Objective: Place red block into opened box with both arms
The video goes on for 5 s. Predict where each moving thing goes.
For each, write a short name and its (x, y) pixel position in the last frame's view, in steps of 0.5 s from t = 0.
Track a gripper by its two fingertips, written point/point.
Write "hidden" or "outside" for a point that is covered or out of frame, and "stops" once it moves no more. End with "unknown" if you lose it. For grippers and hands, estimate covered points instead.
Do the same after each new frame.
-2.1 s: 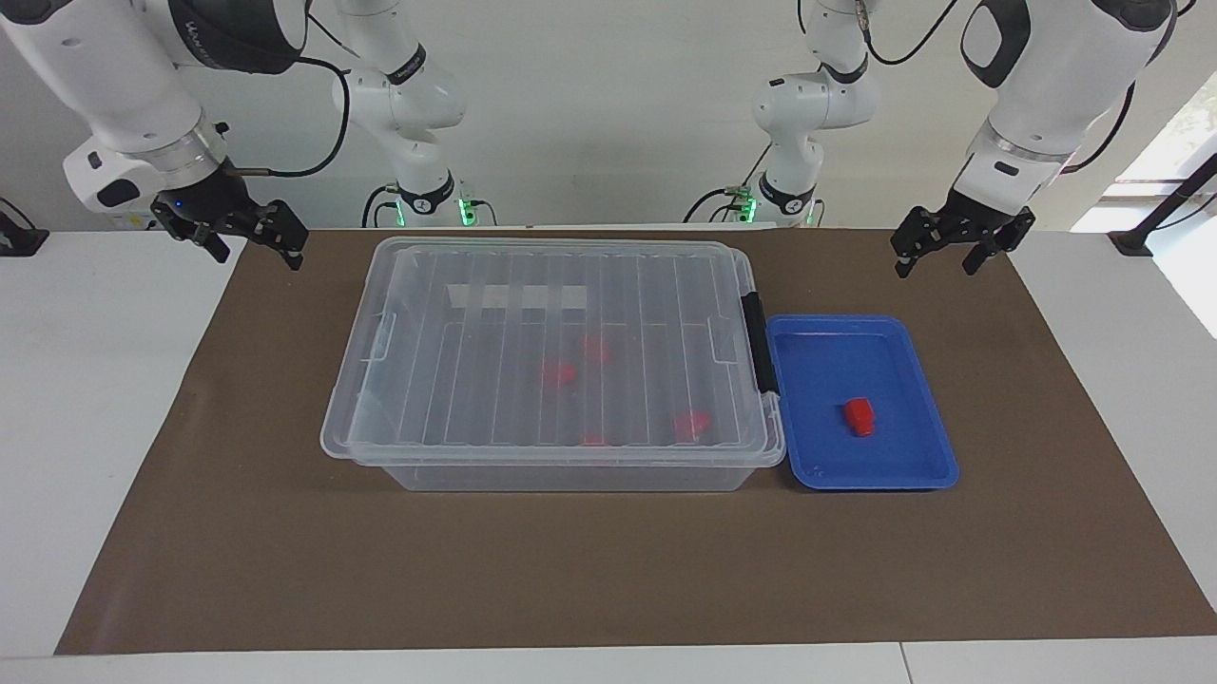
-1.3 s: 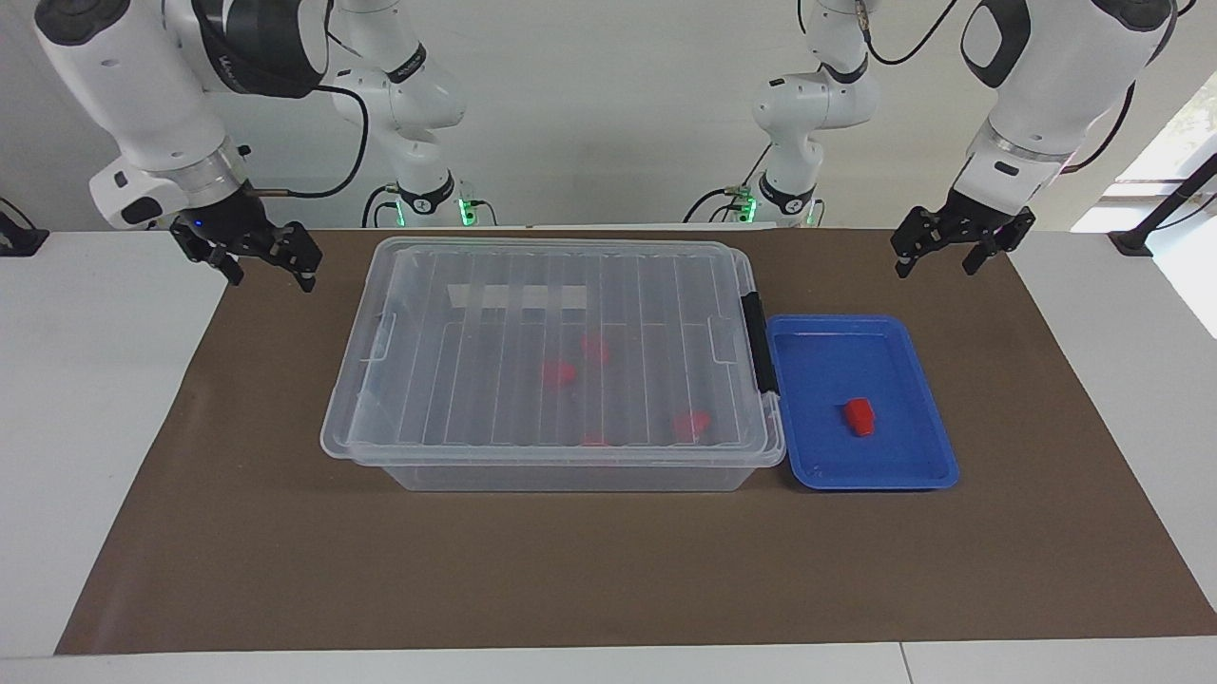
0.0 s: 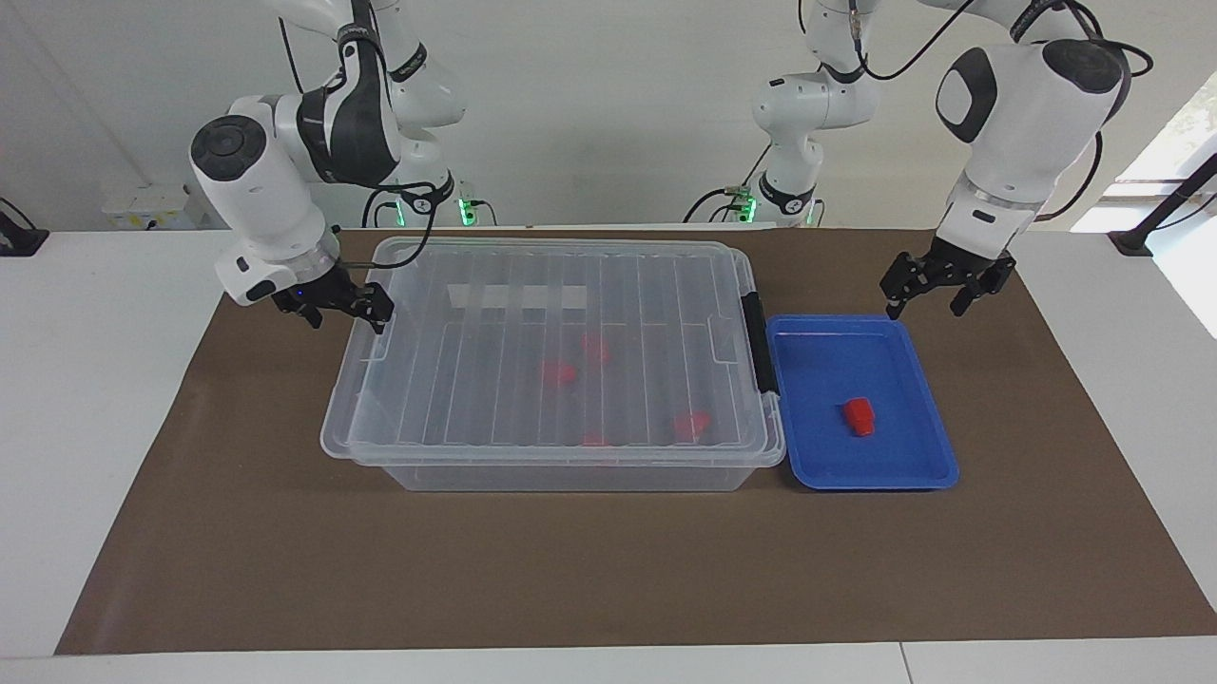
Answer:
clear plastic lid: (555, 344) (554, 344) (528, 343) (502, 342) (483, 341) (464, 340) (447, 340) (433, 340) stops
red block: (860, 416) (860, 416) (860, 416) (860, 416) (865, 411) (883, 387) (856, 350) (770, 337) (716, 346) (684, 363) (673, 376)
robot's left gripper: (899, 314)/(959, 309) (874, 355)/(929, 350) (849, 399)/(898, 395) (845, 410)/(872, 408) (850, 409)/(867, 407) (876, 381)/(894, 379) (854, 341)/(874, 338) (748, 326)/(768, 324) (700, 341)/(719, 340) (672, 360)/(690, 359) (656, 368)/(690, 364)
robot's right gripper: (320, 323)/(378, 329) (315, 324)/(372, 331) (284, 321)/(340, 328) (256, 319)/(312, 325) (242, 318)/(299, 322) (224, 315)/(281, 318) (198, 311)/(256, 312) (188, 308)/(247, 309) (182, 306)/(240, 306) (180, 306)/(238, 306) (185, 286)/(251, 285)

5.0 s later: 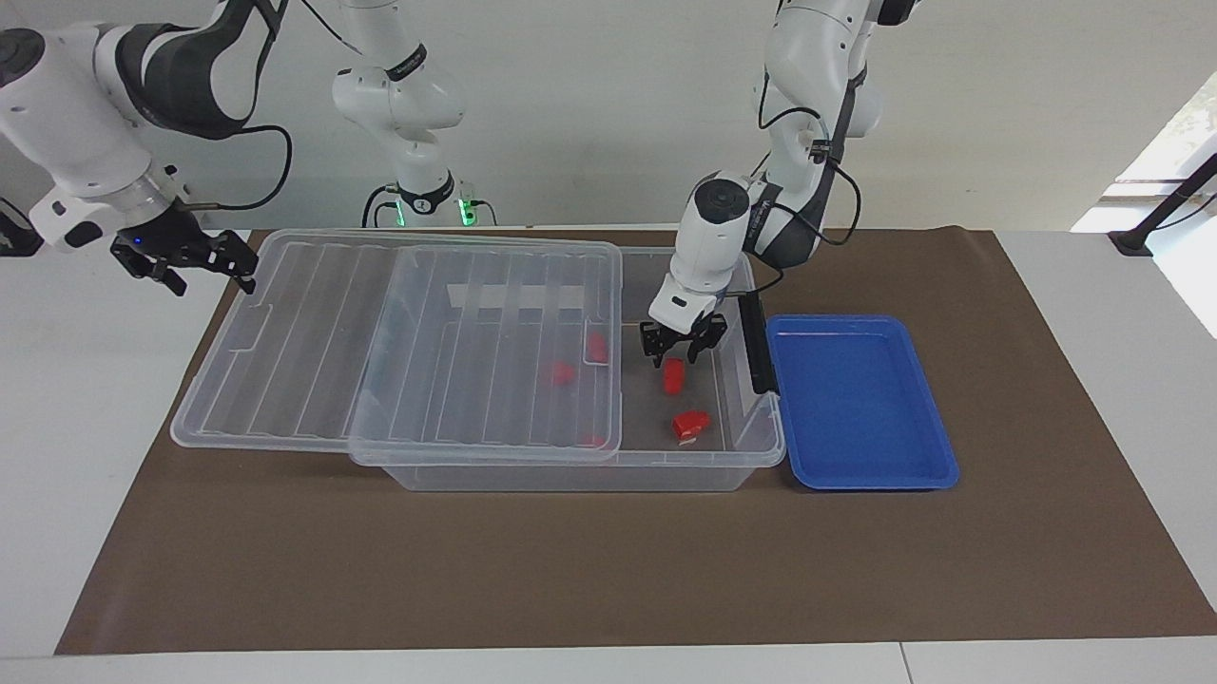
clear plastic lid: (426, 340) (426, 340) (426, 340) (426, 340) (426, 340) (426, 340) (426, 340) (426, 340) (426, 340) (459, 342) (485, 344)
robot's left gripper: (658, 369)/(688, 364) (661, 358)/(710, 351) (738, 322)/(792, 313) (846, 332)/(902, 325) (909, 323)/(966, 313) (930, 303)/(989, 293) (916, 302)/(975, 293) stops
robot's right gripper: (183, 290)/(247, 289) (208, 263)/(277, 262) (230, 261)/(300, 259) (233, 259)/(302, 257) (234, 259)/(304, 257) (217, 268)/(283, 267) (180, 296)/(189, 296) (204, 319)/(205, 319) (224, 326)/(224, 326) (255, 332)/(256, 332) (282, 335)/(283, 335)

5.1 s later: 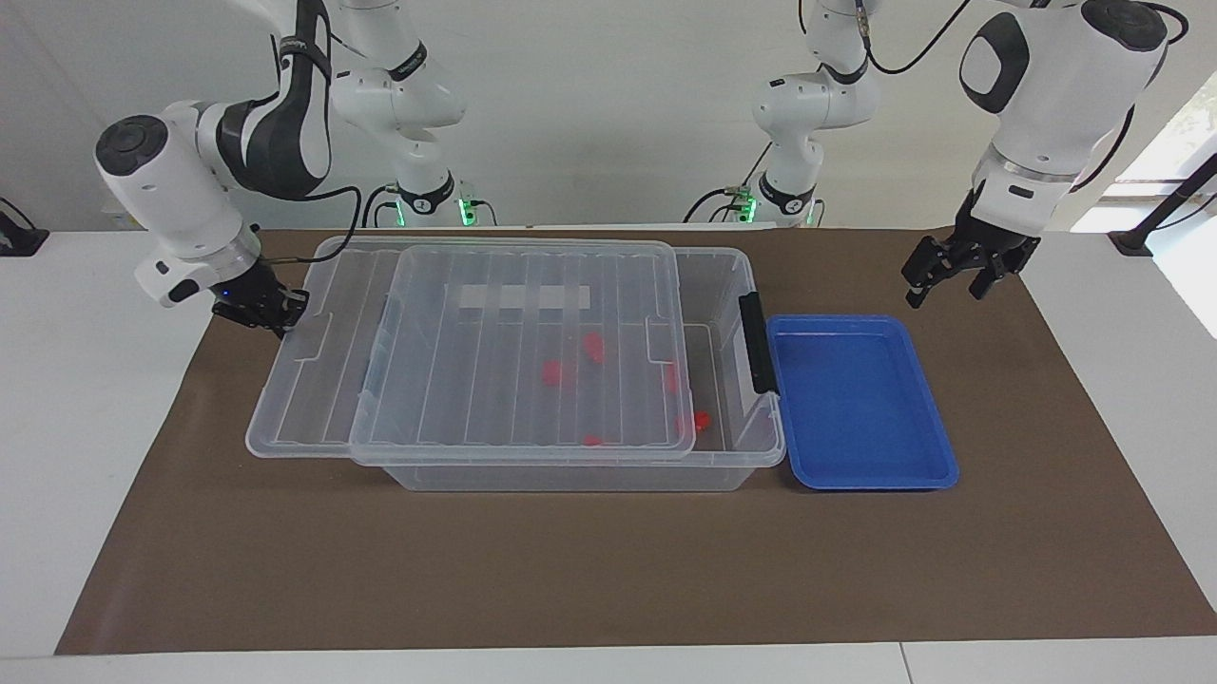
clear plastic lid: (489, 344) (519, 344) (540, 344) (541, 344) (550, 344) (560, 344) stops
robot's right gripper: (287, 336)/(287, 336) (316, 339)/(316, 339) (338, 338)/(339, 338) (342, 338)/(342, 338) (354, 338)/(355, 337) (357, 338)/(357, 337) (359, 337)/(359, 337) (360, 333)/(360, 333) (316, 286)/(320, 286) (280, 260)/(298, 261) (245, 251)/(308, 256)

